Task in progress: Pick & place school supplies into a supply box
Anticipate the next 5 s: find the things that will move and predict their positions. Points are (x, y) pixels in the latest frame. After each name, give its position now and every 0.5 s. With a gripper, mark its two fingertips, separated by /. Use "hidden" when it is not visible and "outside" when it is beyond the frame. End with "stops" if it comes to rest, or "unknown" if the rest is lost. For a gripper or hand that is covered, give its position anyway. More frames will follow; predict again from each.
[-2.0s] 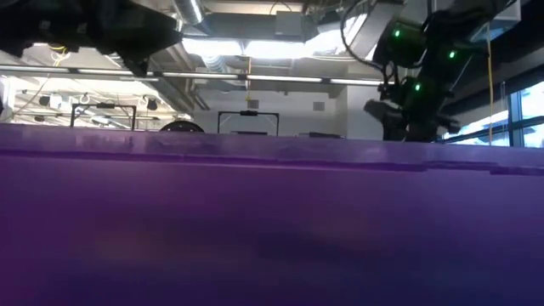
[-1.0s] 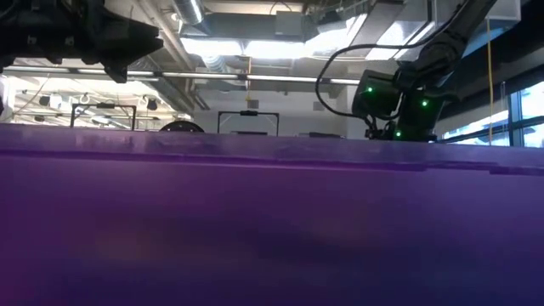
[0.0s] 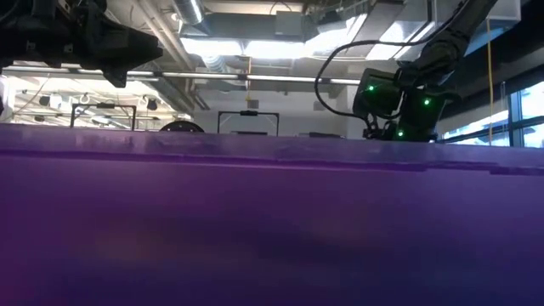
robot's right gripper: (392, 198)/(394, 198) (394, 187)/(394, 187) (394, 191)/(398, 193) (393, 195)/(398, 197) (393, 192)/(398, 197) (377, 171)/(384, 178) (345, 172)/(357, 170) (331, 197)/(347, 195) (335, 202)/(350, 201) (338, 202)/(346, 201) (342, 214)/(348, 212)

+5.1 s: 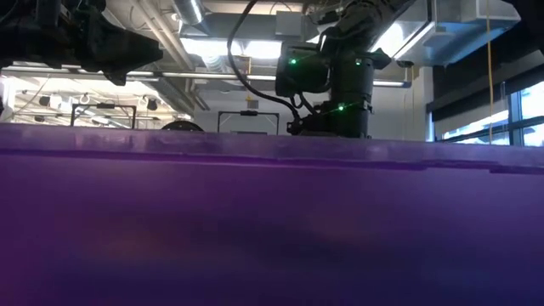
robot's right gripper: (340, 213)/(347, 211) (339, 212)/(344, 210) (344, 211)/(344, 211) (348, 214)/(350, 212) (352, 215)/(355, 214) (355, 215)/(357, 214) (355, 213)/(355, 213) (356, 196)/(356, 196) (366, 195)/(366, 194) (356, 162)/(356, 162) (244, 13)/(245, 19)

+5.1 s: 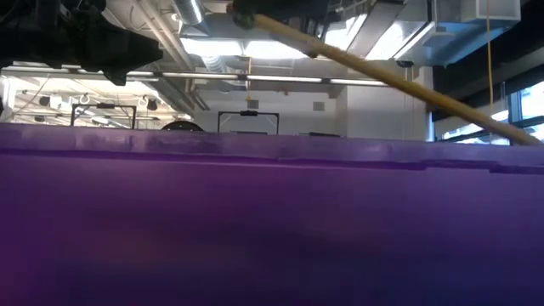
purple plastic supply box: (272, 219) (277, 218) (298, 219) (311, 224) stops
yellow pencil: (391, 79) (348, 140) hidden hidden hidden hidden hidden hidden hidden hidden hidden
robot's right gripper: outside/(242, 3) (217, 74)/(219, 81) (228, 138)/(229, 147) (288, 64)/(286, 80) (364, 72)/(371, 76) (370, 131)/(381, 133) (376, 169)/(389, 171) (380, 192)/(393, 194) (385, 195)/(396, 196) (392, 197)/(393, 197) (390, 203)/(390, 202)

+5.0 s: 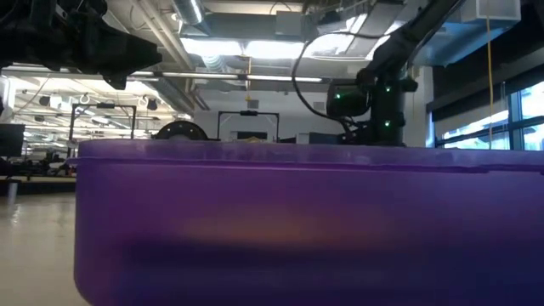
robot's right gripper: (390, 203)/(390, 202) (389, 206)/(387, 205) (382, 205)/(379, 205) (378, 205)/(375, 204) (373, 203)/(370, 202) (378, 205)/(378, 205) (375, 201)/(375, 201) (373, 192)/(373, 192) (348, 144)/(347, 144) (372, 119)/(371, 120) (334, 143)/(336, 145)

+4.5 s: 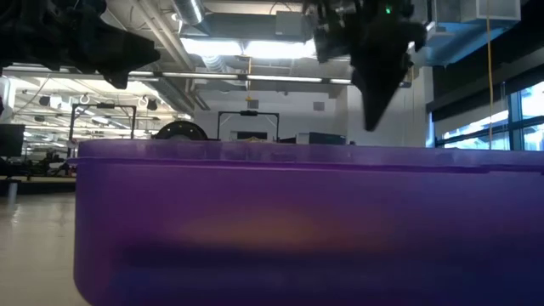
robot's right gripper: (372, 119)/(371, 120) (334, 143)/(336, 145) (323, 157)/(333, 161) (328, 190)/(338, 190) (334, 202)/(338, 201) (339, 203)/(339, 203) (365, 207)/(365, 206) (360, 207)/(359, 207) (357, 203)/(357, 203) (350, 202)/(350, 201) (349, 201)/(349, 201)

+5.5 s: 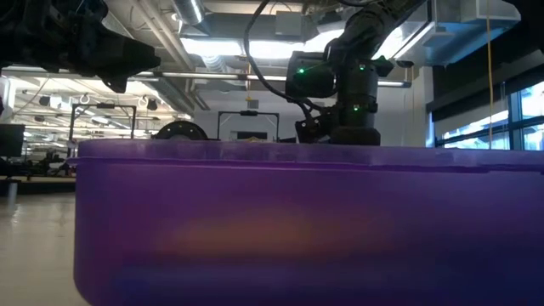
yellow pencil: hidden hidden hidden hidden hidden hidden hidden hidden hidden (386, 76) (364, 102)
robot's right gripper: (350, 201)/(350, 201) (345, 200)/(345, 200) (341, 200)/(342, 200) (350, 210)/(350, 209) (351, 209)/(351, 209) (346, 193)/(346, 193) (352, 193)/(352, 193) (360, 184)/(359, 184) (325, 107)/(325, 108) outside (254, 59)/(255, 66)

